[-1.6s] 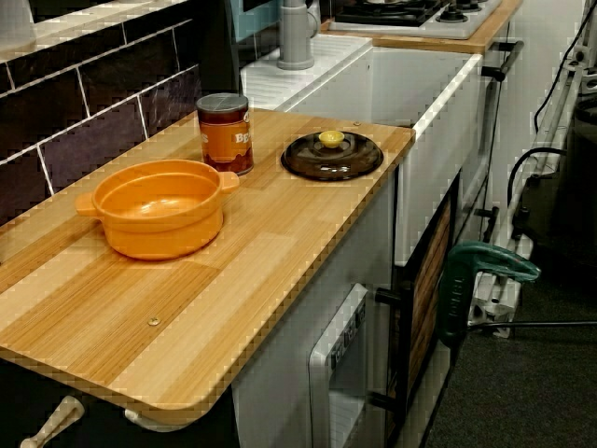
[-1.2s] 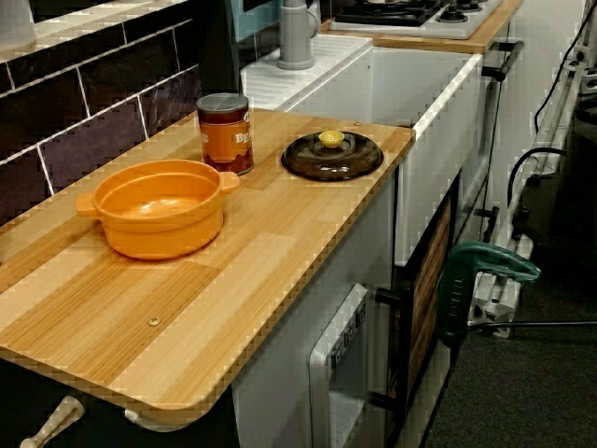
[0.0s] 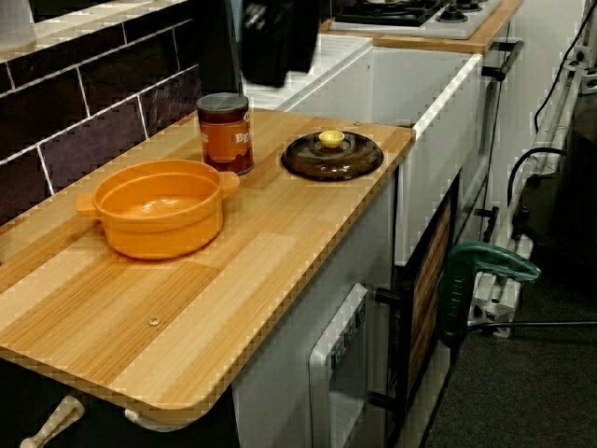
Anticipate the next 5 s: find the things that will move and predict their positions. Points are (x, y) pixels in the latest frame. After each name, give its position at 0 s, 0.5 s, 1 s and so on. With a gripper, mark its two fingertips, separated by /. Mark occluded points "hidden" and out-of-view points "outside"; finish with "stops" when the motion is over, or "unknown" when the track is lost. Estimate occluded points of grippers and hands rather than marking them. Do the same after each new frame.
orange pot: (159, 208) (159, 208) (159, 208) (159, 208) (159, 208) (158, 209) (161, 166) (166, 111) (170, 57) hidden hidden
black robot gripper: (263, 83)/(293, 69) (202, 138)/(217, 115) (164, 185)/(169, 154) (158, 218)/(163, 183) (152, 251)/(158, 211) (149, 269)/(153, 238) (153, 218)/(156, 194) (158, 150)/(161, 132) (164, 81)/(167, 70) outside outside

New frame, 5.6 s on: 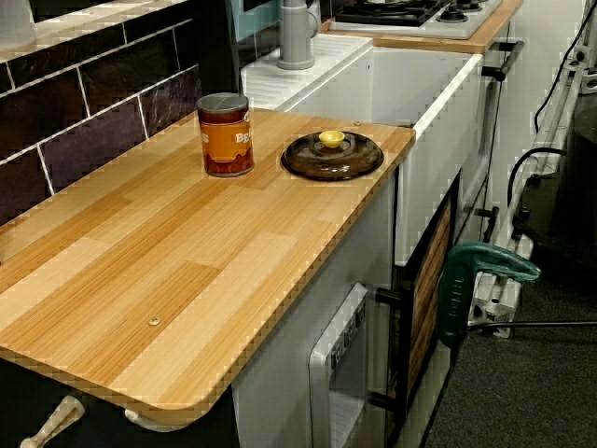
orange pot: hidden hidden hidden (154, 62) (149, 123) (149, 189) (173, 209) (183, 221) (183, 230) stops
black robot gripper: outside outside outside (90, 74)/(108, 65) (90, 140)/(108, 130) (95, 210)/(114, 199) (125, 231)/(143, 220) (150, 196)/(174, 180) (171, 122)/(207, 102) (216, 74)/(253, 59) (204, 63)/(250, 48)

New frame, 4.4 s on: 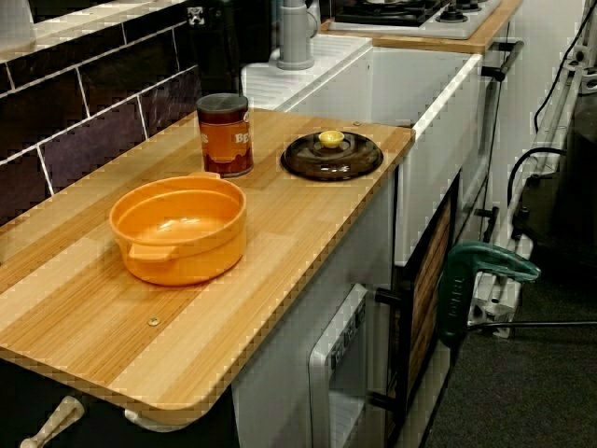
can of beans: (225, 135) (225, 135) (225, 135) (225, 135) (225, 135) (225, 135) (226, 136) (228, 148) (231, 160) (234, 171) (237, 173)
black robot gripper: (218, 77)/(254, 61) (206, 65)/(250, 50) (195, 63)/(245, 49) (186, 77)/(237, 61) (176, 90)/(229, 73) (171, 104)/(224, 86) (179, 122)/(228, 102) (181, 133)/(229, 112) (184, 144)/(230, 122) (186, 156)/(231, 131) (181, 137)/(229, 119)

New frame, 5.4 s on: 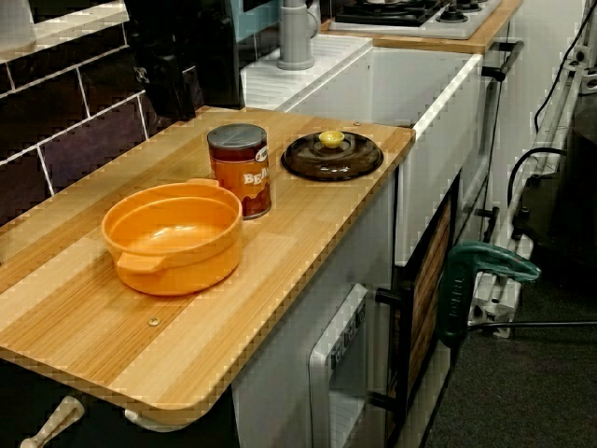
can of beans: (240, 172) (240, 172) (240, 172) (240, 172) (240, 172) (240, 172) (240, 172) (242, 160) (245, 148) (243, 137) (238, 125)
black robot gripper: (176, 117)/(227, 105) (211, 126)/(258, 105) (245, 135)/(289, 105) (241, 156)/(290, 126) (238, 177)/(290, 147) (236, 184)/(290, 154) (237, 180)/(289, 151) (239, 168)/(288, 141) (241, 155)/(288, 132) (238, 141)/(282, 119) (231, 125)/(274, 105)

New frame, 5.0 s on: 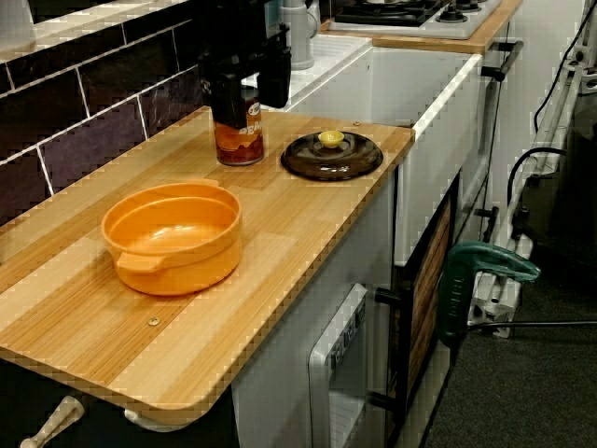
black robot gripper: (231, 125)/(274, 105) (258, 117)/(298, 98) (284, 110)/(322, 91) (301, 113)/(337, 95) (312, 124)/(346, 106) (323, 135)/(355, 117) (327, 143)/(357, 125) (321, 146)/(351, 128) (319, 148)/(345, 133) (319, 150)/(338, 139) (321, 150)/(337, 140)

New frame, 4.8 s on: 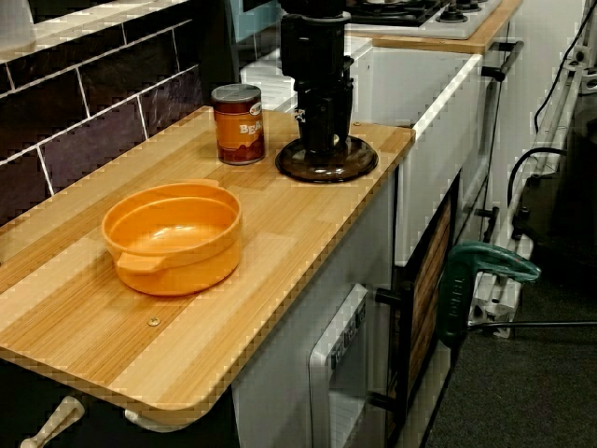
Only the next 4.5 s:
brown transparent lid with yellow knob: (326, 159) (326, 155) (290, 153) (254, 151) (218, 148) (197, 165) (176, 183) (168, 189) stops
black robot gripper: (318, 151)/(334, 142) (317, 148)/(333, 138) (281, 143)/(298, 134) (244, 139)/(262, 129) (208, 135)/(227, 125) (185, 152)/(205, 141) (163, 169)/(184, 157) (155, 175)/(176, 163) stops

